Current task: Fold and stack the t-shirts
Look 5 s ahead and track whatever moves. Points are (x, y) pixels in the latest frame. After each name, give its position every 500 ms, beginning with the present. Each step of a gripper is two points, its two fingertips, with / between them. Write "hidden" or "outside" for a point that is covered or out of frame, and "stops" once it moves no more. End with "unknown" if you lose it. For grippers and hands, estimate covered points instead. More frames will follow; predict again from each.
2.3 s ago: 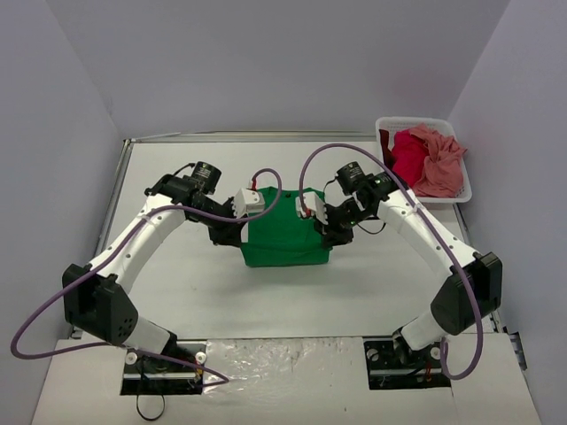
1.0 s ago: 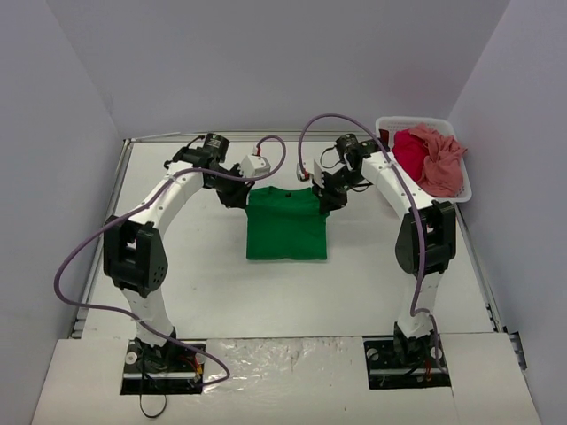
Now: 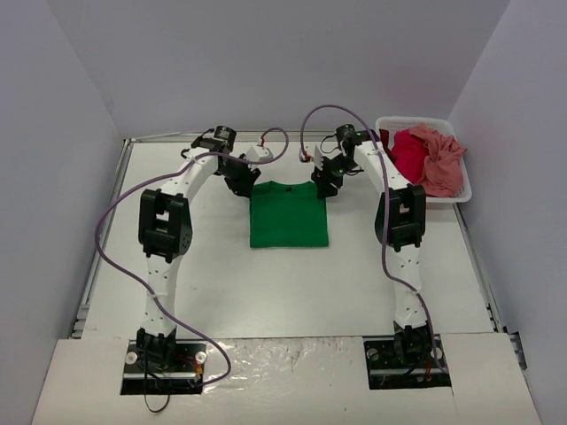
green t-shirt: (289, 215) (289, 215) (289, 215) (289, 215) (289, 215) (289, 215) (281, 214) (255, 206) (209, 192) (179, 186) (172, 184)
robot's left gripper: (248, 192)/(251, 197) (227, 163)/(237, 173) (221, 223)/(231, 223) (236, 229)/(245, 223) (247, 218)/(255, 211) (253, 218)/(256, 217) (248, 214)/(249, 213) (226, 198)/(228, 197) (182, 182)/(183, 182) (149, 184)/(150, 183) (139, 183)/(141, 183)
robot's right gripper: (319, 198)/(320, 189) (320, 181)/(327, 167) (340, 226)/(349, 212) (366, 228)/(379, 212) (367, 228)/(380, 213) (367, 227)/(379, 212) (367, 229)/(378, 215) (366, 229)/(377, 215) (367, 229)/(378, 215) (371, 228)/(383, 214) (375, 226)/(388, 214)

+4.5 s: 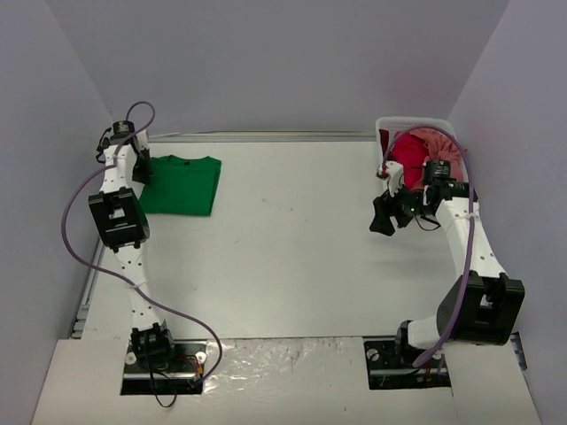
green t-shirt: (179, 186) (172, 184) (164, 182) (159, 181) stops
robot's left gripper: (147, 183)/(149, 183) (139, 184)/(141, 183) (129, 180)/(131, 179) (127, 182)/(129, 181) (122, 183)/(132, 179) (101, 167)/(112, 163) (138, 215)/(140, 215) (160, 211)/(162, 211) (167, 207)/(169, 207) (164, 207)/(166, 207) (159, 202)/(161, 202)

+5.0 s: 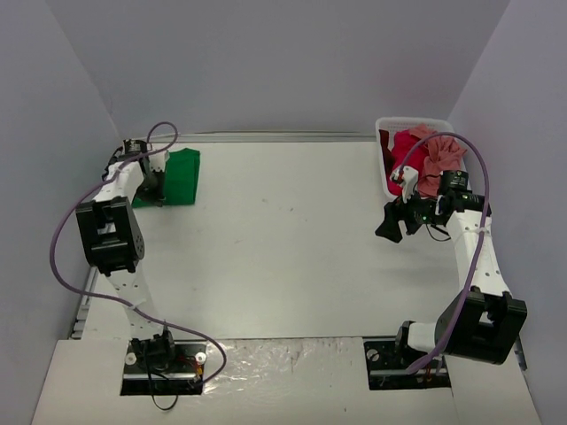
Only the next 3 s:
robot's left gripper: (161, 204)/(162, 204) (145, 165)/(161, 168) (171, 208)/(201, 223) (175, 209)/(204, 224) (180, 210)/(207, 224) (175, 217)/(203, 231) (160, 216)/(190, 226)
robot's right gripper: (377, 231)/(391, 217) (373, 229)/(393, 215) (377, 210)/(404, 199) (387, 214)/(417, 204) (392, 212)/(423, 206) (400, 211)/(433, 207) (405, 210)/(439, 209)

